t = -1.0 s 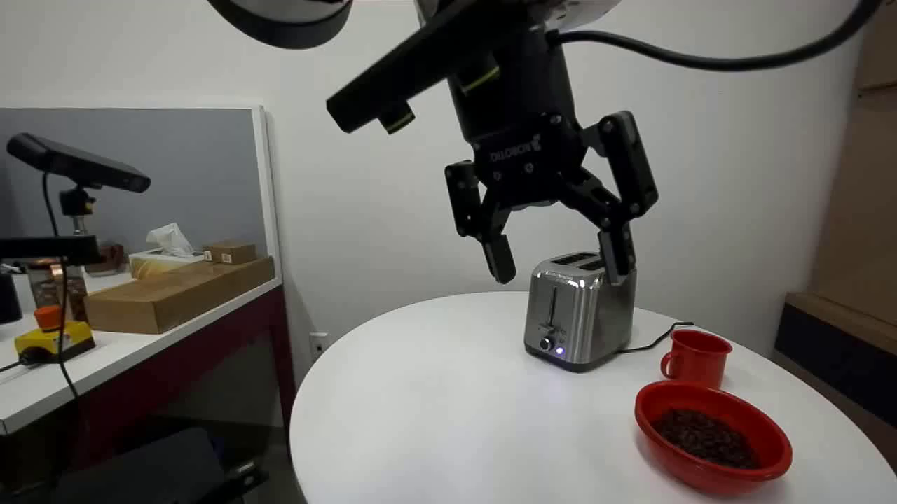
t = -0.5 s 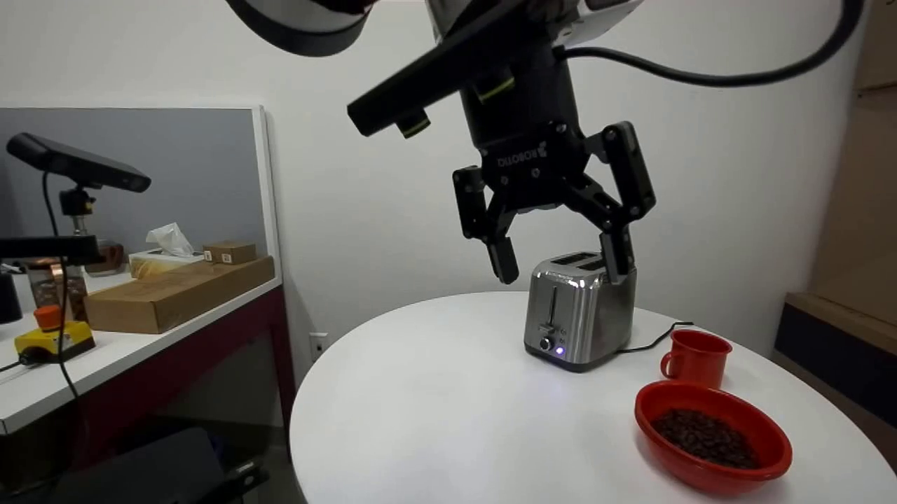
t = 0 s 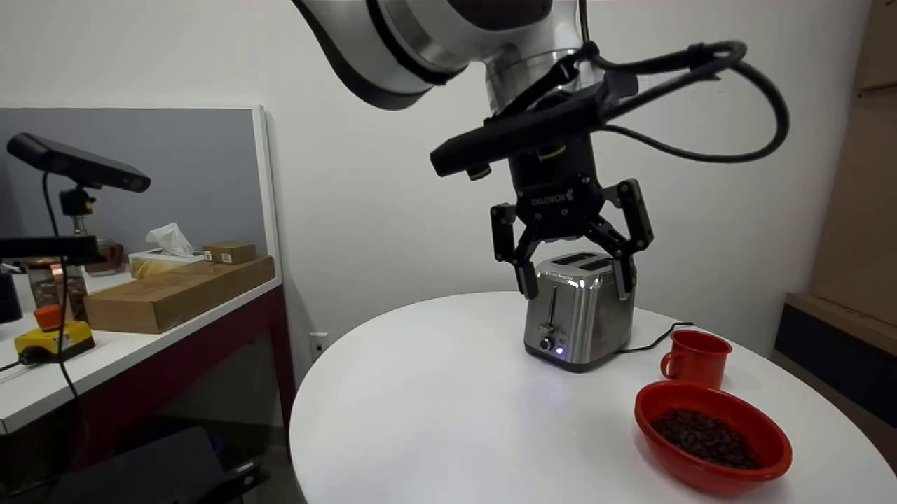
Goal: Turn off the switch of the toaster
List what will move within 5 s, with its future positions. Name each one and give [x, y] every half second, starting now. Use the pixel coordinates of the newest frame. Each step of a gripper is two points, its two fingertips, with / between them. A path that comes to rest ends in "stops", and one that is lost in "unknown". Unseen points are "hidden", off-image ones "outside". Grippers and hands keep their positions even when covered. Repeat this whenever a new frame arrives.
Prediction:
gripper: [621, 298]/[536, 300] [622, 329]/[551, 329] [626, 353]/[567, 348] [623, 357]/[569, 351] [607, 358]/[555, 353] [608, 356]/[558, 355] [604, 353]/[556, 355] [603, 360]/[556, 361] stops

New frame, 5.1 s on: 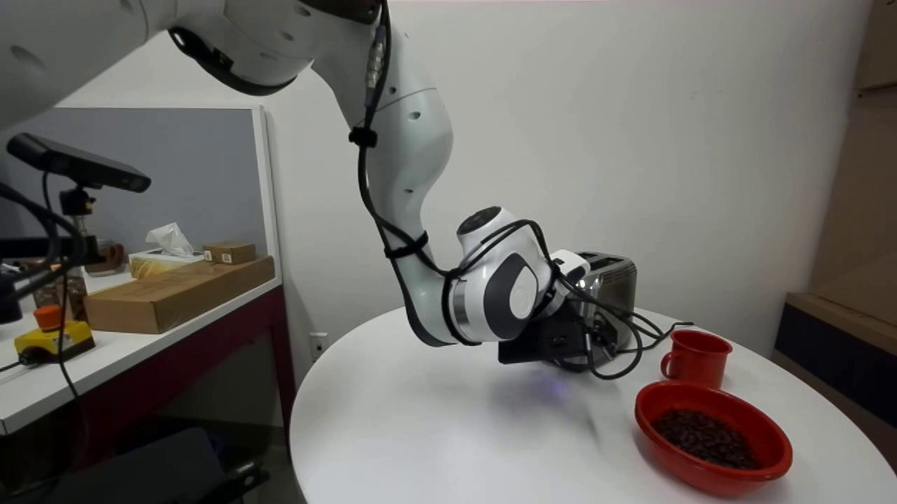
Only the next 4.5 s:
gripper: [606, 356]/[560, 360] [602, 346]/[557, 352] [599, 347]/[554, 351] [605, 350]/[560, 354] [605, 355]/[559, 358] [606, 350]/[561, 354] [592, 365]/[546, 364] [578, 353]/[526, 347] [534, 399]/[482, 376] [455, 370]/[409, 345]

